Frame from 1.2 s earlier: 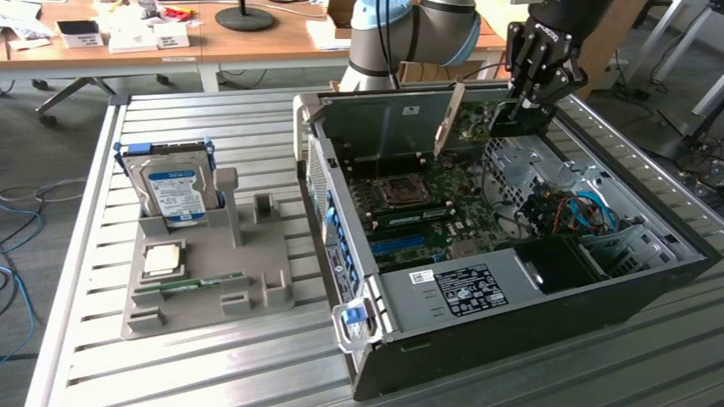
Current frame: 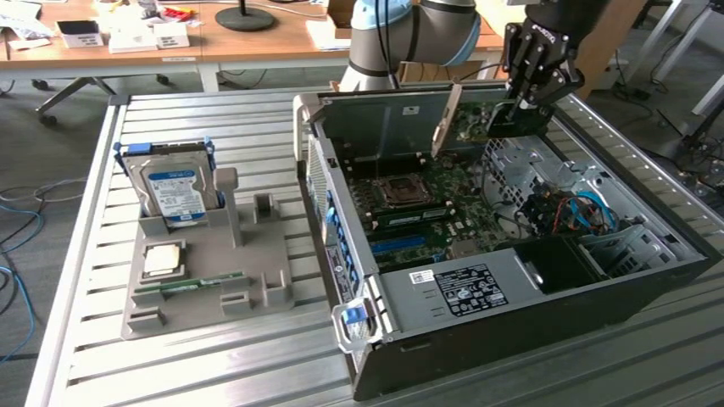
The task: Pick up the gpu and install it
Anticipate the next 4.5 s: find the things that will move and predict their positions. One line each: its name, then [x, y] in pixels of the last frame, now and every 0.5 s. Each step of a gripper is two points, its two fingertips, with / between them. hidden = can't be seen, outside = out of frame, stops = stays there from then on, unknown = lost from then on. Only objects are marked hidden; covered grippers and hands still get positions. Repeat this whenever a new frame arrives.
graphics card: [493, 121] [492, 124] [490, 127] [489, 128] [488, 129] [484, 129] [480, 129] [478, 129] stops
gripper: [508, 110]/[514, 118] [507, 113]/[513, 121] [505, 117]/[511, 125] [504, 118]/[510, 126] [504, 118]/[509, 126] [499, 119]/[505, 127] [495, 119]/[501, 127] stops

